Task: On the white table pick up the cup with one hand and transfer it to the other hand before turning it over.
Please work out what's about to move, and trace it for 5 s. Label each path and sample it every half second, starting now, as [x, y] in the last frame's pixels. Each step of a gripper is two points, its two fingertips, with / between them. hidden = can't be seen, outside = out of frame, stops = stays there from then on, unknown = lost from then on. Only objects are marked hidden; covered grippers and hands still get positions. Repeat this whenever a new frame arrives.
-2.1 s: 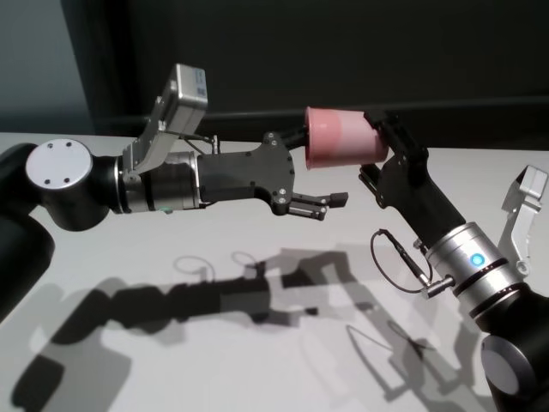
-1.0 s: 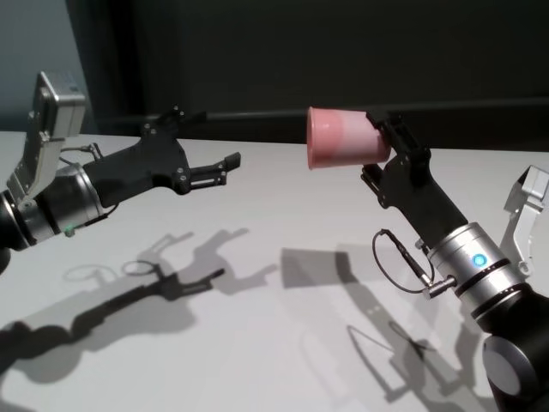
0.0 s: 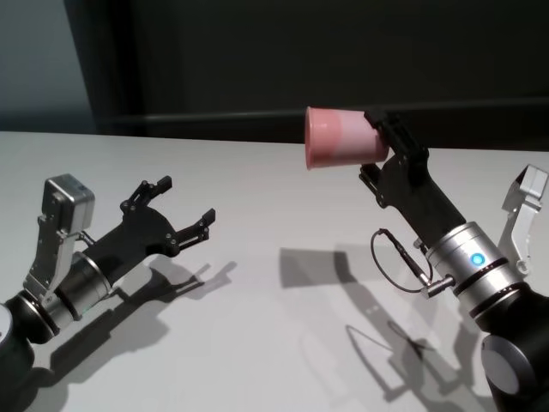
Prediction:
pink cup: [345, 137] [346, 137] [356, 138] [378, 138] [401, 139] [391, 132] [373, 149] [355, 166] [336, 183] [328, 212] [321, 238]
robot's left gripper: [174, 175]/[214, 207] [172, 191]/[212, 220] stops
robot's right gripper: [371, 113]/[357, 147] [371, 113]/[357, 147] [377, 114]/[363, 148] [400, 118]/[392, 151] [417, 113]/[419, 143] [401, 105]/[417, 129] [367, 113]/[397, 126] [335, 136]/[373, 137] [319, 168]/[358, 161] [310, 196]/[348, 188] [303, 223]/[339, 213]

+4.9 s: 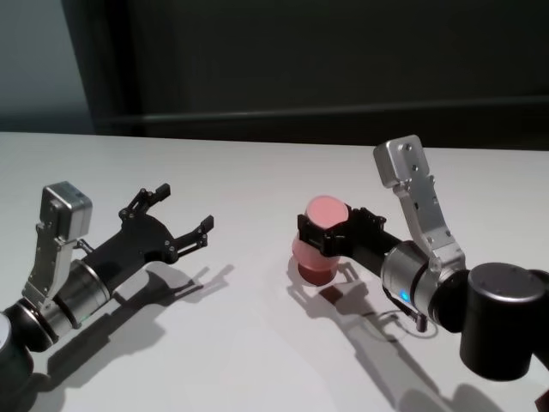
pink cup: [320, 234] [323, 255] [326, 257] stops
robot's right gripper: [304, 218]/[340, 209] [303, 238]/[339, 227] [306, 245]/[341, 235] [306, 246]/[342, 236] [303, 248]/[346, 236] [301, 248]/[347, 235] [301, 243]/[348, 230] [303, 223]/[351, 210] [310, 188]/[360, 175] [350, 164]/[402, 157] [387, 176]/[439, 173]

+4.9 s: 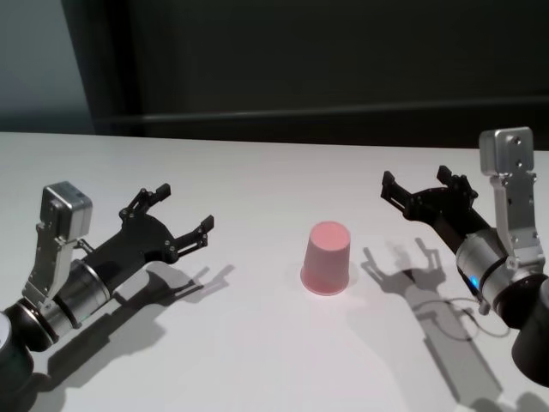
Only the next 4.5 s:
robot's right gripper: [383, 173]/[435, 169] [394, 184]/[445, 181] stops

